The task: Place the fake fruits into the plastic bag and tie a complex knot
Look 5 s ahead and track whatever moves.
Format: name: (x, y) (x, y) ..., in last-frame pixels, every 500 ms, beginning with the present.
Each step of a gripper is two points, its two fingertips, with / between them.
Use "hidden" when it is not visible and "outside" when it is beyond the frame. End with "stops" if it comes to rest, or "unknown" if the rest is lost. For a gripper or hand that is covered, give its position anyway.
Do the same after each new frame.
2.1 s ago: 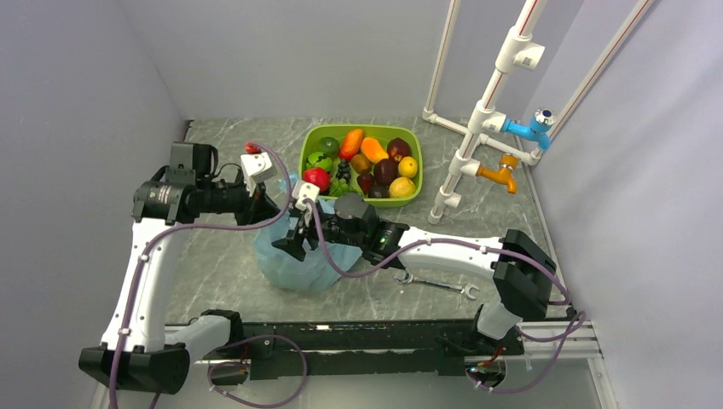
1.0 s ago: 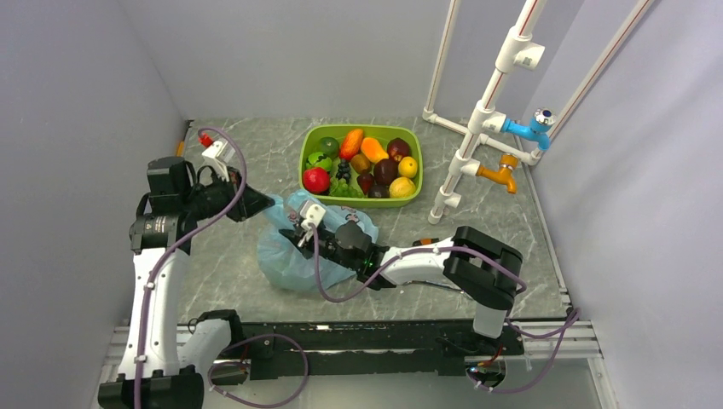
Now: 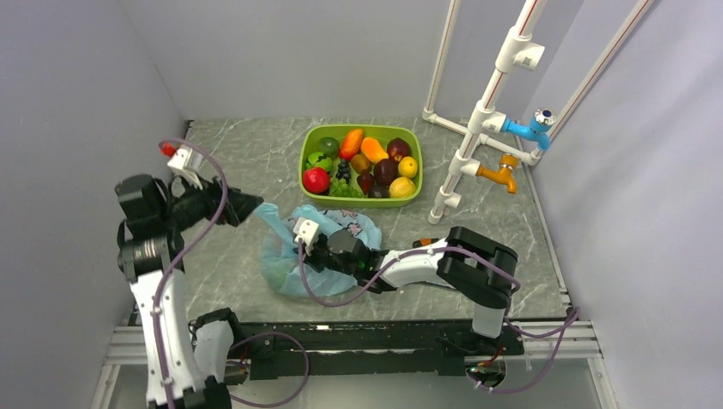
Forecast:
robot's left gripper: (240, 190)/(261, 197) (246, 222)/(264, 219) (257, 220)/(272, 216) (269, 216)/(269, 216) (270, 215)/(270, 215) (274, 208)/(274, 208) (279, 208)/(279, 208) (282, 211)/(282, 211) (302, 229)/(302, 229) (314, 218)/(314, 219) (308, 215)/(313, 230)
robot's right gripper: (293, 249)/(294, 249) (289, 244)/(289, 244) (284, 234)/(285, 234) (274, 249)/(285, 228) (259, 269)/(262, 226) (345, 242)/(350, 206) (335, 253)/(337, 224) (332, 222)/(332, 222) (328, 214)/(328, 214) (317, 226)/(322, 215) (317, 219)/(317, 219)

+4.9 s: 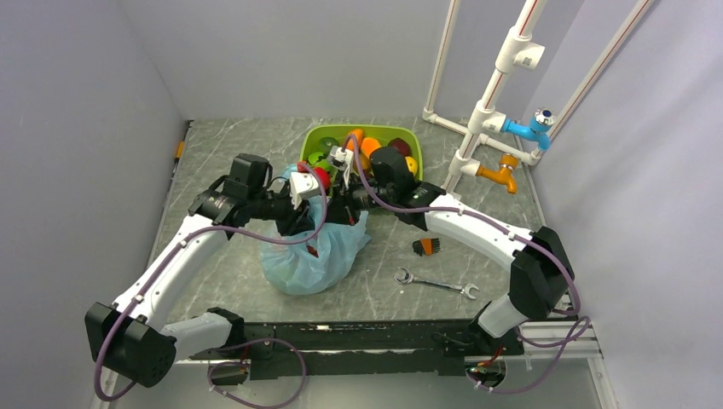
robot's left gripper: (315, 218)/(318, 227) (308, 207)/(313, 222) (316, 211)/(316, 211) (325, 214)/(325, 214) (280, 164)/(291, 182) (296, 178)/(299, 185) (286, 177)/(286, 177) (311, 259)/(311, 259) (318, 242)/(318, 242) (318, 236)/(318, 236) (324, 235)/(324, 235)

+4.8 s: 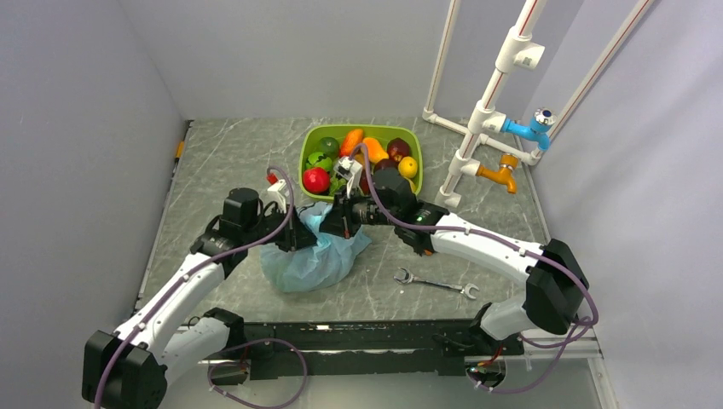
light blue plastic bag: (313, 250) (313, 247) (311, 248) (313, 253) (316, 259) (315, 264) (315, 267) stops
robot's left gripper: (320, 240)/(320, 240) (321, 227)/(321, 227) (321, 231)/(321, 231) (320, 235)/(320, 235) (320, 240)/(320, 240) (327, 255)/(327, 255) (330, 261)/(330, 261) (329, 262)/(329, 262) (329, 261)/(329, 261) (329, 250)/(329, 250) (333, 259)/(333, 259)
robot's right gripper: (315, 227)/(315, 227) (307, 232)/(315, 222) (340, 246)/(344, 216) (320, 271)/(320, 271) (352, 233)/(355, 221) (324, 272)/(330, 252) (308, 262)/(315, 243) (334, 248)/(339, 226) (332, 246)/(337, 237) (323, 266)/(327, 250) (308, 256)/(312, 242)

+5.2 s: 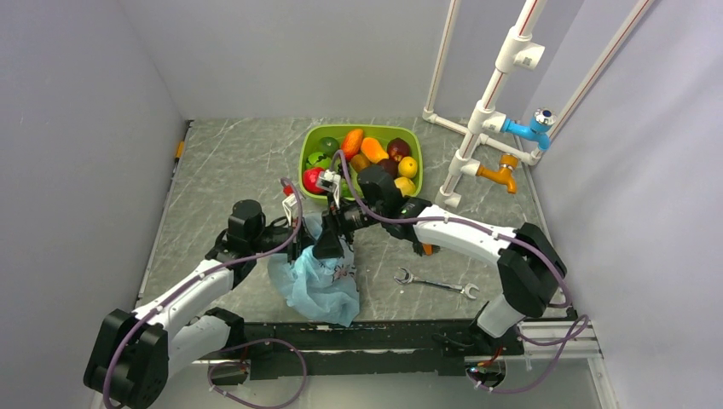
robot's left gripper: (334, 260)/(334, 260) (334, 260)/(334, 260) (334, 259)/(334, 259) (334, 259)/(334, 259) (332, 265)/(332, 265) (336, 259)/(336, 259) (337, 258)/(337, 258) (337, 259)/(337, 259) (295, 227)/(302, 238) (296, 252)/(300, 275) (308, 245)/(313, 265)
robot's right gripper: (308, 256)/(313, 240) (337, 264)/(339, 255) (323, 259)/(325, 252) (320, 253)/(321, 249) (327, 253)/(327, 249) (337, 255)/(341, 237) (339, 260)/(341, 249) (330, 259)/(330, 258) (331, 254)/(331, 254) stops

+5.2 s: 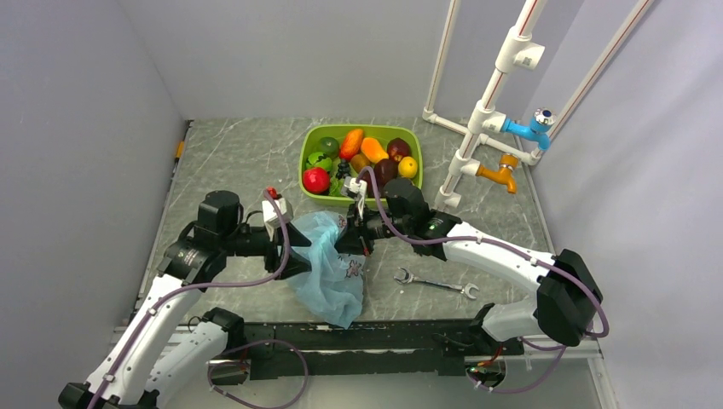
light blue plastic bag: (327, 269) (327, 266) (327, 262) (326, 259) (324, 260) (328, 262) (328, 262) (328, 262) (326, 258) stops
robot's left gripper: (311, 244)/(315, 265) (303, 252)/(303, 252) (279, 237)/(279, 237) (254, 243)/(254, 243) (268, 242)/(268, 242) (284, 244)/(284, 244) (284, 243)/(284, 243) (284, 234)/(289, 251) (292, 236)/(292, 236) (281, 245)/(281, 245) (277, 246)/(277, 246)
robot's right gripper: (331, 248)/(331, 248) (340, 249)/(340, 249) (364, 237)/(365, 237) (398, 251)/(398, 251) (379, 246)/(384, 226) (358, 265)/(358, 246) (364, 266)/(365, 254) (364, 263)/(364, 263) (367, 252)/(367, 252) (377, 252)/(377, 252) (383, 245)/(383, 245)

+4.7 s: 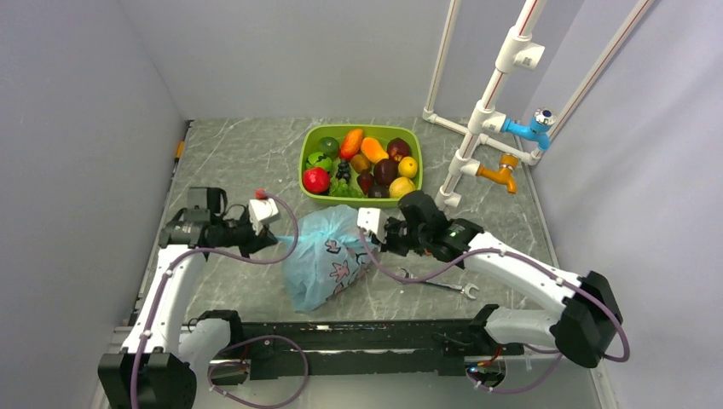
robot's left gripper: (276, 241)/(276, 241) (277, 258)/(277, 258) (283, 233)/(283, 233) (283, 229)/(283, 229) (275, 236)/(283, 257) (292, 232)/(294, 249) (278, 240)/(278, 240) (275, 241)/(275, 241) (273, 260)/(273, 260) (266, 251)/(274, 270) (249, 187)/(272, 216)
robot's right gripper: (379, 242)/(379, 242) (386, 255)/(386, 255) (371, 242)/(371, 242) (373, 236)/(373, 236) (390, 271)/(390, 240) (379, 266)/(379, 265) (379, 241)/(379, 240) (387, 236)/(387, 236) (390, 247)/(390, 247) (404, 258)/(409, 232) (409, 238)/(428, 204)

